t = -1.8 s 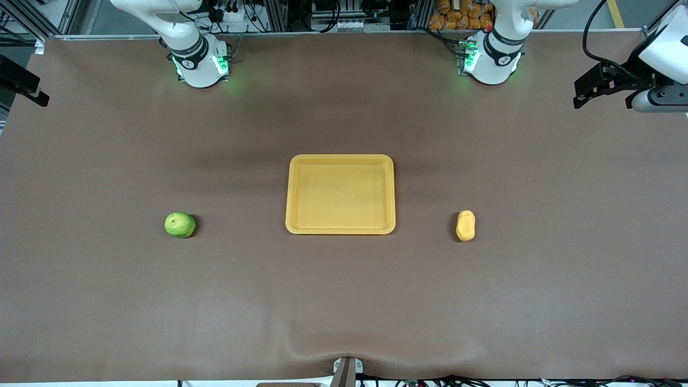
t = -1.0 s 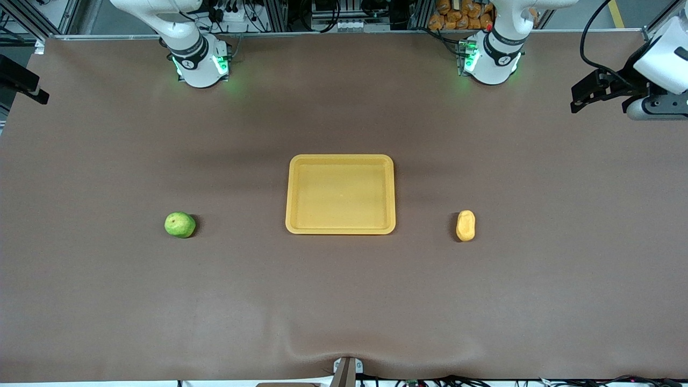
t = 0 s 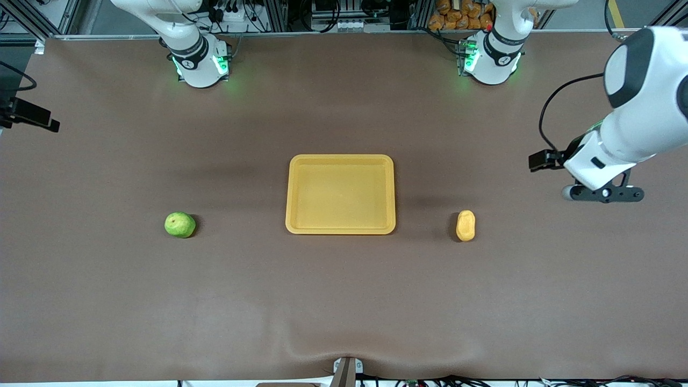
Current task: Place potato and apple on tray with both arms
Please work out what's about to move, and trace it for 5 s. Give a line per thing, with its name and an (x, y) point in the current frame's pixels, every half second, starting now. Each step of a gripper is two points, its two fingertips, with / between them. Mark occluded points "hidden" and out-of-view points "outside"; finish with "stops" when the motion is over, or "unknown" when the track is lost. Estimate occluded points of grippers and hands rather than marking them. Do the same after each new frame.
robot's left gripper: (537, 170)/(577, 171) (516, 192)/(551, 192) (500, 208)/(532, 209) (478, 215)/(508, 217) (469, 219)/(496, 221) (463, 223)/(487, 226) (456, 227)/(475, 229) (454, 229)/(469, 229) (447, 226)/(463, 226) (424, 219)/(441, 219) (388, 206)/(405, 206)
robot's right gripper: (14, 124)/(57, 127) (26, 138)/(67, 141) (43, 156)/(82, 160) (69, 182)/(105, 185) (83, 198)/(117, 201) (104, 214)/(134, 217) (122, 222)/(149, 226) (139, 223)/(164, 228) (151, 225)/(174, 230) (160, 225)/(183, 230) (164, 225)/(186, 230)

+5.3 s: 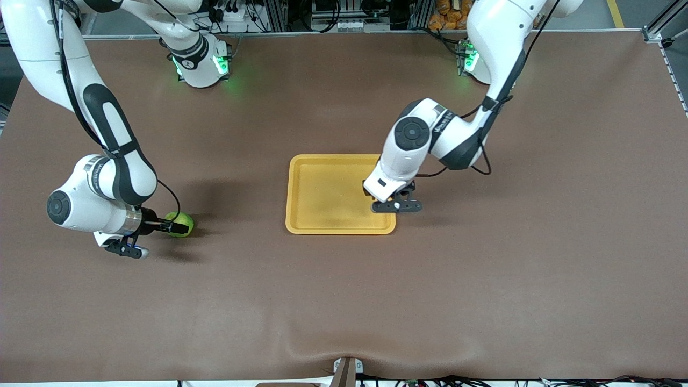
green apple: (179, 225) (177, 221) (187, 213) (222, 204) (256, 195) (282, 192) (300, 191) (306, 192) stops
robot's left gripper: (377, 199)/(393, 198) (368, 196)/(384, 195) (369, 202)/(385, 201) (370, 208)/(399, 205) (395, 212)/(428, 205) (451, 210)/(487, 201) (511, 199)/(550, 188) (546, 177)/(591, 171) (562, 155)/(609, 151) (568, 137)/(616, 134) (589, 123)/(638, 119)
robot's right gripper: (166, 225)/(186, 229) (166, 222)/(185, 226) (168, 213)/(189, 219) (208, 203)/(229, 212) (243, 191)/(265, 204) (271, 191)/(290, 204) (290, 187)/(308, 201) (296, 190)/(313, 204) (293, 192)/(314, 209) (275, 198)/(297, 218) (245, 199)/(267, 222)

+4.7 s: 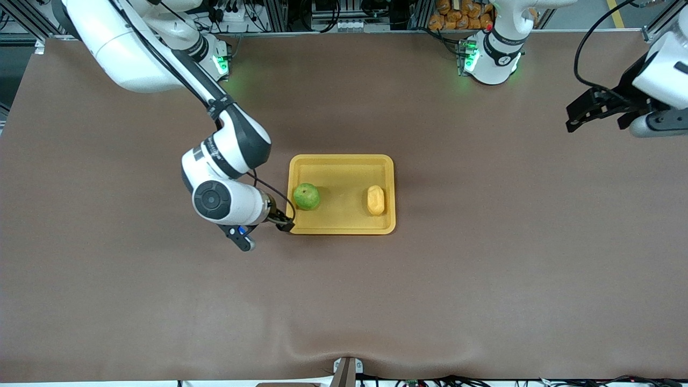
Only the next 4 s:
robot's left gripper: (574, 132)/(622, 128) (594, 119)/(643, 115) (597, 111)/(646, 107) stops
robot's right gripper: (267, 199)/(288, 220) (234, 194)/(257, 218) (196, 187)/(225, 209) (153, 179)/(188, 196) (88, 169)/(131, 179) (35, 145)/(82, 152) (14, 126)/(63, 131) (10, 124)/(59, 125) (14, 121)/(62, 121)

